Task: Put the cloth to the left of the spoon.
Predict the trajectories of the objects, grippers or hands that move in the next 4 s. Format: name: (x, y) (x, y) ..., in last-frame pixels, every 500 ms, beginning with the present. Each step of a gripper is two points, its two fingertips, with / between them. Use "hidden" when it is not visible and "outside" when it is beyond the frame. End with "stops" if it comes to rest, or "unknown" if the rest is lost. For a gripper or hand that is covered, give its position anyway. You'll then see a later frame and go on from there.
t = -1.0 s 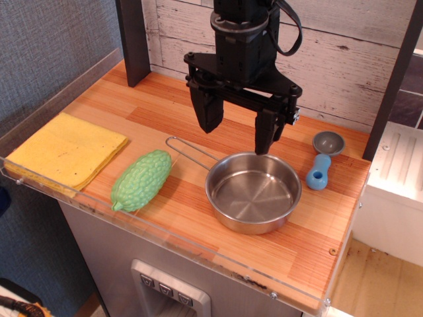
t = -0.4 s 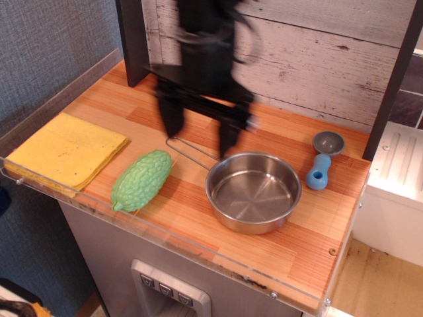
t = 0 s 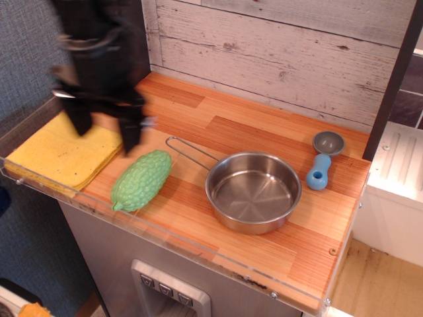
folded yellow cloth: (67, 153) (67, 153) (67, 153) (67, 153) (92, 142) (155, 115) (174, 116) (182, 124) (187, 129)
black robot gripper: (83, 135)/(128, 155) (61, 142)/(96, 160) (47, 148)/(76, 167) (46, 154)/(73, 173) (73, 145)/(98, 165) (140, 113)/(165, 132) (154, 98)/(184, 116) (155, 86)/(193, 104) (147, 73)/(194, 90)

